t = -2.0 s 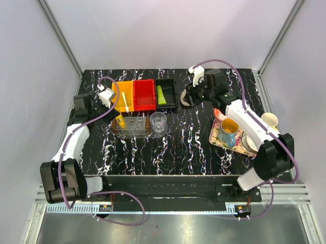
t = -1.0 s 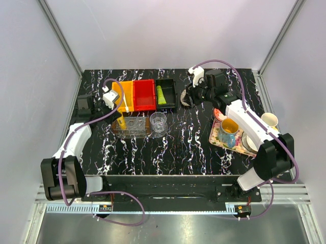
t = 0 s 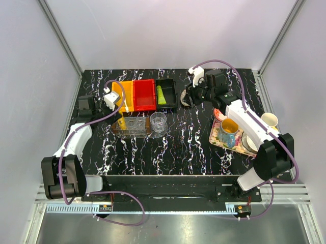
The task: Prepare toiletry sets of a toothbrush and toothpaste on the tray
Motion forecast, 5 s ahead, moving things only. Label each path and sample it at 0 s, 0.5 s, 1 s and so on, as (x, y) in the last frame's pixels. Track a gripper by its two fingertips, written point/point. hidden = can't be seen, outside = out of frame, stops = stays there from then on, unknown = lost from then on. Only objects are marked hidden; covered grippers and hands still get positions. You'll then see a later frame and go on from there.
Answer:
robot's left gripper: (120, 114)/(122, 115) (118, 113)/(123, 117) (114, 103)/(123, 109) (113, 97)/(123, 104) (113, 98)/(124, 105) (113, 99)/(124, 107) (113, 99)/(124, 107) (114, 100)/(124, 107) (114, 101)/(124, 108) stops
robot's right gripper: (184, 100)/(189, 96) (184, 100)/(188, 96) (182, 96)/(187, 93) (174, 89)/(180, 86) (167, 94)/(173, 91) (163, 95)/(170, 92) (161, 96)/(169, 93) (159, 97)/(167, 94) (159, 99)/(167, 96) stops

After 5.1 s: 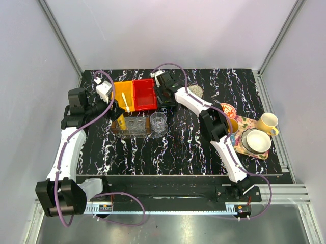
green toothpaste tube: hidden hidden hidden hidden (164, 93) (165, 92) (166, 86) (162, 86) (158, 95) (159, 104) (159, 106)
robot's left gripper: (115, 102)/(125, 110) (115, 104)/(125, 111) (116, 104)/(125, 111) (116, 105)/(125, 112) (115, 105)/(125, 112) (115, 105)/(125, 112) (117, 98)/(126, 105) (129, 91)/(139, 101) (138, 78)/(146, 93) (144, 87)/(148, 103) (148, 91)/(150, 107)
robot's right gripper: (162, 100)/(169, 96) (164, 100)/(167, 98) (165, 99)/(167, 98) (166, 98)/(167, 98) (166, 95)/(167, 95) (167, 94)/(167, 93) (170, 86)/(170, 86) (165, 85)/(166, 85) (162, 96)/(163, 96) (162, 103)/(163, 103) (161, 105)/(162, 105)

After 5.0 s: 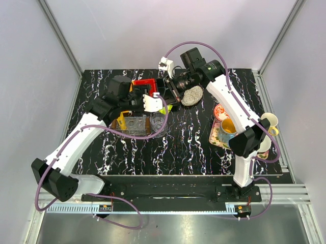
green toothpaste tube: (159, 106) (158, 106) (153, 107) (145, 103) (148, 104) (151, 106) (151, 106) (152, 107) (154, 105) stops
robot's left gripper: (148, 91)/(150, 107) (150, 100)/(151, 105) (145, 105)/(147, 110) (147, 105)/(149, 110) (153, 110)/(153, 114) (157, 115)/(156, 118) (157, 116)/(157, 119) (157, 116)/(156, 120) (150, 104)/(151, 113) (149, 91)/(153, 100) (153, 92)/(156, 99)
robot's right gripper: (161, 105)/(162, 105) (162, 105)/(162, 105) (165, 98)/(169, 93) (171, 94)/(176, 86) (163, 102)/(164, 91) (154, 111)/(154, 97) (151, 113)/(150, 103) (150, 109)/(150, 108) (153, 105)/(154, 103) stops

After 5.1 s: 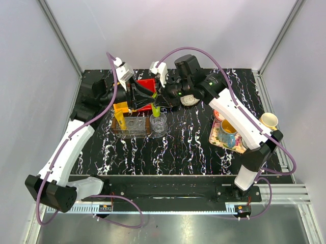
green toothpaste tube: (156, 104) (157, 103) (158, 102) (159, 100) (155, 94) (153, 93) (154, 93) (154, 93) (155, 92) (153, 95) (144, 102)
robot's left gripper: (153, 93)/(156, 98) (156, 95)/(156, 95) (157, 94)/(157, 94) (155, 91)/(155, 91) (149, 87)/(149, 87) (146, 85)/(148, 91) (151, 85)/(154, 92) (153, 81)/(156, 88) (156, 83)/(157, 84) (154, 86)/(155, 86) (143, 93)/(143, 93)
robot's right gripper: (154, 104)/(155, 102) (156, 103)/(157, 102) (154, 109)/(158, 100) (154, 112)/(159, 102) (155, 109)/(157, 105) (155, 109)/(157, 104) (156, 109)/(158, 104) (156, 109)/(158, 104) (156, 108)/(158, 103) (156, 109)/(160, 101) (158, 110)/(165, 98)

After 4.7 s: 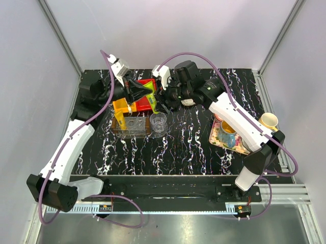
green toothpaste tube: (151, 97) (141, 105) (133, 112) (129, 114) stops
robot's left gripper: (151, 89)/(151, 89) (140, 98)/(140, 98) (132, 106)/(132, 106) (129, 111)/(129, 111) stops
robot's right gripper: (155, 109)/(161, 99) (163, 111)/(171, 99) (180, 111)/(189, 100) (186, 111)/(195, 101) (184, 112)/(192, 101) (182, 113)/(191, 102) stops

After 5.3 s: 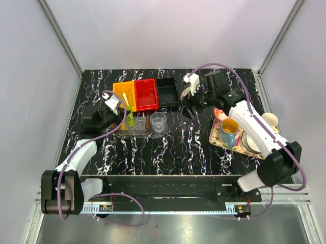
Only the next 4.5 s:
robot's left gripper: (130, 110)/(130, 110) (130, 111)/(130, 111) (130, 112)/(130, 112) (130, 113)/(130, 113) (131, 114)/(131, 114) (131, 114)/(131, 114) (130, 113)/(132, 114) (130, 113)/(132, 114) (127, 106)/(131, 110) (117, 84)/(125, 88)

